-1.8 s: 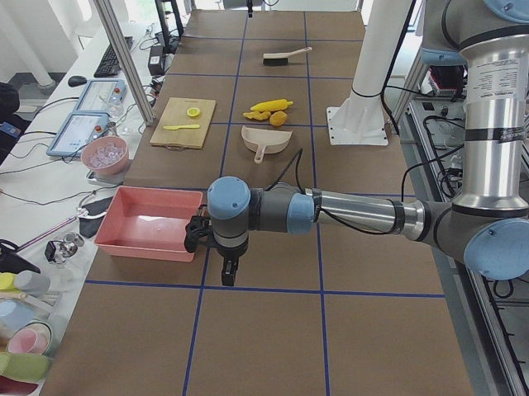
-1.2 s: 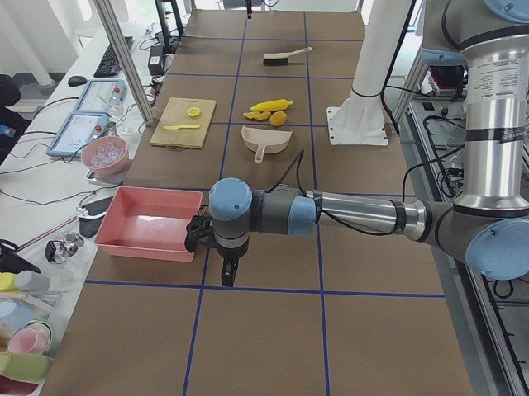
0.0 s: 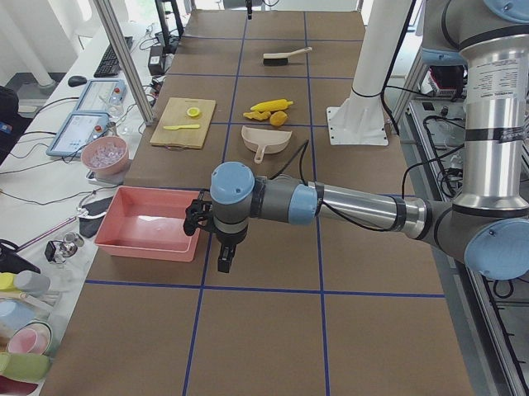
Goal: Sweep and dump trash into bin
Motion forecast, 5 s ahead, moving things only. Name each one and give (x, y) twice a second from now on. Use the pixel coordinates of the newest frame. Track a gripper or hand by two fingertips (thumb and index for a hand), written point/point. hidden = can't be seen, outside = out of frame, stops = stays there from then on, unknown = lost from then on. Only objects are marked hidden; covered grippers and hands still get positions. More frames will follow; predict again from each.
robot's left gripper: (226, 267)/(234, 237) (218, 245)/(230, 218) (205, 203)/(224, 183) (213, 153)/(236, 141) (229, 132)/(252, 126) (249, 120)/(272, 113) (259, 117)/(280, 108) (248, 136)/(270, 134) (242, 151)/(263, 153) (244, 148)/(264, 150) (247, 148)/(267, 150)
robot's right gripper: (250, 17)/(248, 9) (249, 16)/(248, 7) (254, 22)/(254, 14) (269, 31)/(271, 24) (284, 40)/(286, 34) (293, 51)/(294, 44) (297, 50)/(298, 42) (302, 54)/(301, 46) (304, 56)/(303, 48) (304, 55)/(303, 52) (302, 54)/(302, 52)

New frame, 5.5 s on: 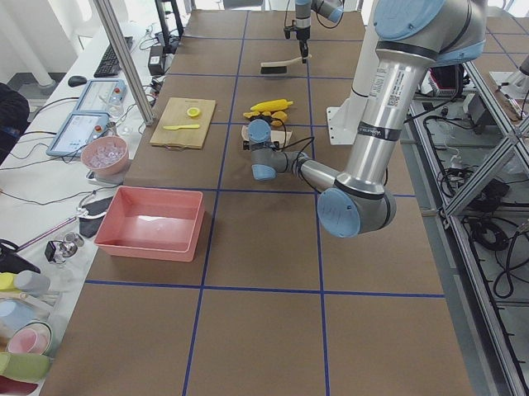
hand brush with black bristles: (280, 66) (278, 76) (277, 86) (277, 93) (276, 99) (275, 103) (273, 106) (272, 106) (271, 108) (269, 112) (268, 115)
yellow corn cob: (272, 106) (272, 106) (272, 106) (272, 106) (272, 108) (272, 112) (273, 116) (273, 116) (273, 117) (274, 124) (275, 125)
knobbly yellow ginger root: (257, 116) (257, 116) (257, 116) (257, 116) (256, 117) (255, 120) (254, 122) (254, 122) (254, 123) (254, 128) (254, 131)
orange-brown potato: (279, 119) (279, 119) (279, 119) (279, 119) (279, 120) (279, 123) (279, 125) (279, 125) (279, 126) (279, 131) (279, 133)
robot's right gripper: (303, 62)/(302, 60) (301, 69)/(301, 67) (303, 80)/(302, 78) (304, 90)/(303, 87) (303, 96)/(302, 93) (301, 101)/(300, 98) (300, 102)/(299, 99) (299, 101)/(298, 98) (298, 102)/(297, 99) (296, 107)/(295, 104) (295, 112)/(294, 109)

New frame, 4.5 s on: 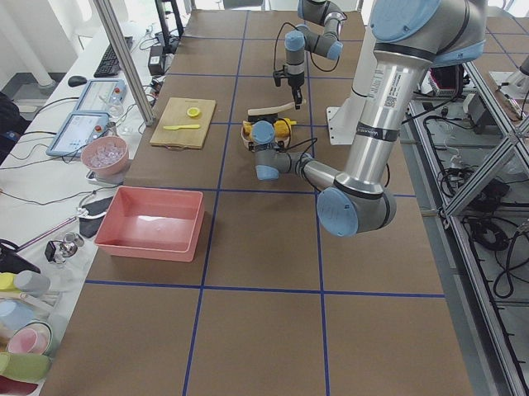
beige dustpan: (266, 136) (266, 136) (266, 136) (266, 136) (266, 136) (266, 135) (266, 135) (266, 134) (258, 128) (249, 122) (239, 115)
hand brush with black bristles: (269, 112) (267, 115) (266, 118) (264, 115) (262, 111) (262, 96) (263, 79) (264, 63) (264, 56) (265, 52) (265, 47)
yellow corn cob: (274, 125) (275, 125) (275, 126) (276, 126) (277, 126) (278, 125) (279, 123) (280, 121) (272, 116) (263, 110) (254, 104)
knobbly yellow ginger root: (254, 128) (254, 131) (255, 135) (255, 135) (255, 135) (255, 135) (255, 134) (255, 134) (247, 128) (238, 121) (229, 113)
orange-brown potato: (279, 131) (279, 133) (279, 135) (279, 135) (279, 135) (279, 135) (278, 134) (278, 133) (269, 128) (258, 122) (247, 117)
robot's left gripper: (257, 149)/(276, 148) (257, 149)/(276, 149) (257, 149)/(276, 149) (257, 149)/(276, 149) (257, 149)/(276, 149) (257, 149)/(276, 149) (258, 149)/(276, 149) (262, 149)/(271, 149) (262, 147)/(269, 147) (257, 138)/(263, 138) (241, 131)/(248, 131)
robot's right gripper: (296, 107)/(295, 105) (295, 112)/(294, 109) (294, 115)/(293, 112) (293, 116)/(292, 113) (290, 104)/(289, 101) (297, 96)/(295, 93) (290, 77)/(289, 74) (287, 57)/(286, 55) (288, 46)/(288, 43) stops

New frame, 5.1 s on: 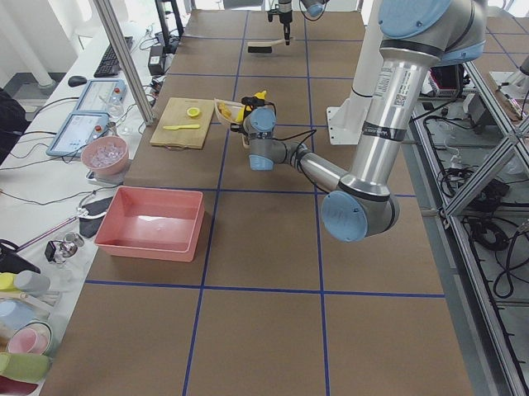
beige dustpan: (237, 114) (221, 115) (206, 127) (192, 140) (183, 150) (181, 157) (181, 163) (180, 164) (190, 147) (202, 127) (214, 107)
yellow corn cob: (252, 103) (236, 102) (197, 134) (155, 169) (144, 164) (145, 157) (147, 159) stops
knobbly yellow ginger root: (227, 112) (216, 120) (202, 139) (187, 160) (179, 172) (179, 185) (176, 203) (148, 232) (142, 237) (139, 238) (137, 239)
orange-brown potato: (245, 116) (234, 117) (219, 129) (203, 142) (193, 152) (191, 164) (190, 184) (174, 219) (172, 223) (172, 220) (172, 218)
robot's left gripper: (239, 130)/(247, 131) (236, 132)/(242, 129) (232, 132)/(236, 126) (217, 148)/(219, 141) (208, 158)/(209, 150) (209, 160)/(208, 151) (210, 158)/(206, 150) (207, 151)/(201, 145) (212, 129)/(210, 119) (226, 117)/(231, 110) (232, 122)/(238, 117)
robot's right gripper: (287, 43)/(287, 41) (288, 43)/(288, 41) (288, 44)/(288, 41) (288, 44)/(288, 41) (288, 44)/(288, 39) (286, 41)/(287, 34) (284, 36)/(284, 29) (283, 22)/(280, 16) (283, 14)/(280, 7) stops

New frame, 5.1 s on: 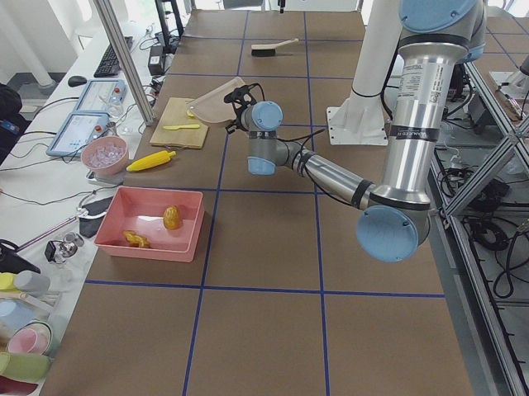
beige dustpan: (217, 103) (241, 121) (255, 131) (263, 137) (271, 142) stops
person's hand: outside (27, 116)/(26, 124) (28, 117)/(26, 124) (29, 119)/(27, 125) (30, 120)/(27, 126) (31, 120)/(27, 126) (31, 120)/(27, 126) (31, 120)/(27, 126) (26, 109)/(23, 109) (19, 96)/(17, 90) (15, 93)/(14, 84)
robot's left gripper: (233, 124)/(240, 120) (248, 141)/(255, 140) (260, 155)/(267, 155) (266, 157)/(273, 158) (267, 153)/(274, 153) (264, 151)/(277, 152) (253, 144)/(275, 145) (219, 165)/(242, 161) (206, 183)/(226, 173) (213, 208)/(226, 187) (237, 263)/(244, 234)

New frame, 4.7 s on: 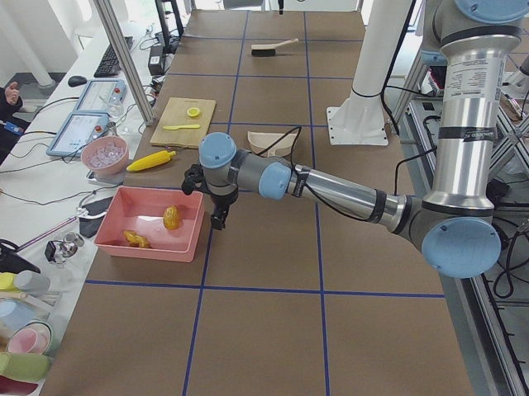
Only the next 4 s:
robot's left gripper: (221, 225)/(232, 200) (246, 279)/(250, 248) (253, 291)/(255, 259) (251, 290)/(257, 260) (255, 288)/(261, 258) stops

